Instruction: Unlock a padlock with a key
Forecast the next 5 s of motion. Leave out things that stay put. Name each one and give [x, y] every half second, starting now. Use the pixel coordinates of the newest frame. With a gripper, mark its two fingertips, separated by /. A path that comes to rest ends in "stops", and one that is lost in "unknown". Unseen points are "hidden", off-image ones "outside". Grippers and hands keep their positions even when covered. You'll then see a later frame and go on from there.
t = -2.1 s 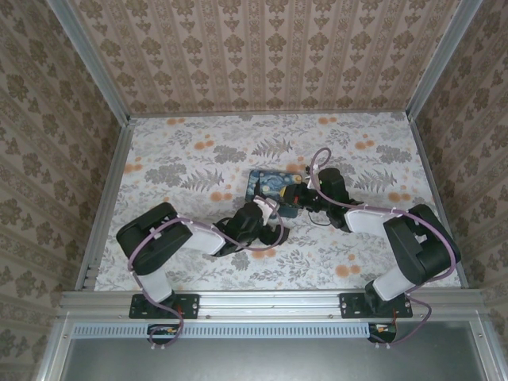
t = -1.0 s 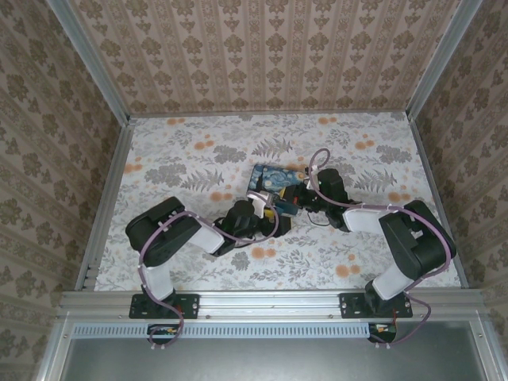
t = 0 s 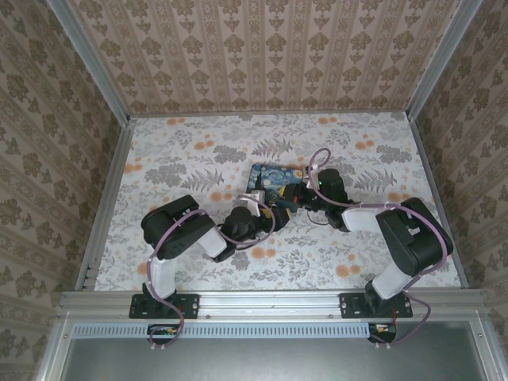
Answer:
robot's left gripper: [277, 209]/[290, 209] [277, 210]/[286, 208] [277, 209]/[283, 208] [277, 209]/[281, 208] [278, 209]/[279, 208] [276, 207]/[276, 207] [271, 208]/[271, 208] [269, 210]/[269, 210] [271, 214]/[272, 214] [273, 213]/[273, 212] [275, 209]/[275, 209]
robot's right gripper: [280, 190]/[281, 190] [280, 189]/[281, 190] [280, 189]/[281, 189] [280, 188]/[281, 189] [281, 188]/[281, 188] [282, 187]/[282, 187] [286, 179]/[287, 180] [292, 215]/[292, 215] [294, 229]/[294, 229] [295, 225]/[295, 225] [292, 220]/[293, 220]

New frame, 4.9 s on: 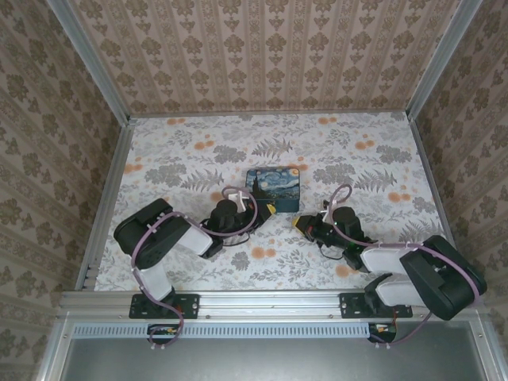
robot's right gripper: [293, 221]/[293, 222] [290, 217]/[290, 217] [287, 217]/[287, 217] [285, 214]/[286, 214] [283, 214]/[284, 214] [283, 214]/[283, 214] [279, 209]/[279, 209] [280, 208]/[280, 208] [280, 208]/[280, 208] [280, 210]/[280, 210] [283, 214]/[284, 214]

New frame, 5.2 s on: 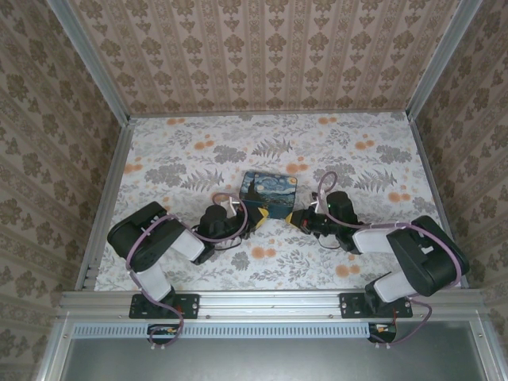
robot's right gripper: [287, 218]/[287, 219] [283, 222]/[283, 222] [277, 214]/[277, 214] [275, 213]/[275, 213] [275, 210]/[275, 211] [276, 206]/[276, 206] [272, 205]/[273, 205] [273, 203]/[273, 205] [281, 214]/[287, 223] [285, 213]/[295, 213] [277, 222]/[285, 218]

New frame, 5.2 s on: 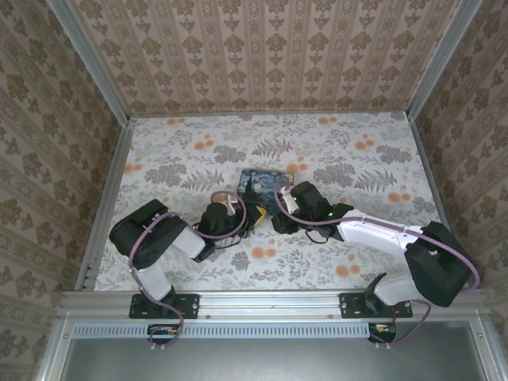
robot's left gripper: [265, 211]/[265, 211] [264, 212]/[264, 212] [264, 212]/[265, 212] [264, 211]/[264, 210] [264, 209]/[264, 209] [266, 212]/[266, 212] [262, 222]/[266, 217] [235, 212]/[252, 202] [220, 209]/[244, 201] [221, 207]/[245, 198] [223, 205]/[246, 196]
robot's right gripper: [273, 221]/[281, 217] [269, 221]/[278, 214] [270, 221]/[277, 214] [270, 215]/[274, 211] [270, 212]/[271, 211] [267, 215]/[279, 210] [269, 215]/[282, 216] [269, 196]/[280, 198] [278, 212]/[286, 214] [271, 215]/[278, 216] [266, 215]/[272, 215]

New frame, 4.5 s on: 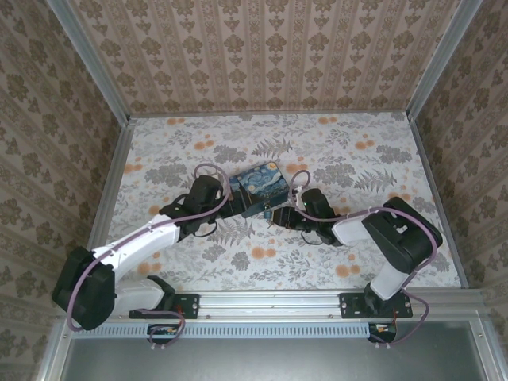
robot's left gripper: [221, 207]/[245, 198] [223, 205]/[246, 197] [223, 205]/[246, 196] [222, 205]/[246, 196] [223, 206]/[247, 197] [225, 206]/[248, 197] [222, 202]/[248, 196] [229, 195]/[258, 197] [228, 193]/[256, 196] stops
robot's right gripper: [272, 215]/[278, 216] [266, 215]/[273, 215] [268, 216]/[269, 216] [269, 212]/[276, 213] [266, 210]/[271, 211] [263, 209]/[265, 209] [268, 209]/[268, 209] [273, 210]/[273, 210] [274, 210]/[274, 210] [275, 209]/[275, 209] [276, 206]/[277, 206]

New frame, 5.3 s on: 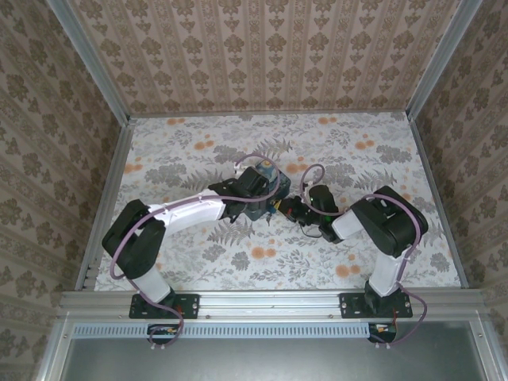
small blue padlock: [272, 210] [274, 207] [277, 203] [286, 199] [296, 207] [290, 220] [283, 233] [279, 243] stops
small metal keys: [268, 218] [270, 215] [273, 211] [283, 205] [291, 212] [285, 226] [279, 241] [275, 252] stops
robot's left gripper: [231, 191]/[260, 193] [233, 190]/[261, 191] [235, 188]/[262, 189] [238, 188]/[265, 189] [235, 189]/[263, 191] [231, 183]/[260, 184] [224, 188]/[253, 188] [202, 191]/[231, 188] [149, 184]/[181, 178] [129, 195]/[158, 185] [150, 187]/[178, 184]
robot's right gripper: [277, 205]/[277, 205] [279, 202]/[279, 202] [281, 197]/[281, 197] [296, 191]/[296, 191] [299, 205]/[299, 205] [266, 232]/[267, 232] [272, 239]/[274, 241] [304, 206]/[322, 217] [340, 166]/[369, 173] [350, 172]/[379, 177] [346, 180]/[374, 182]

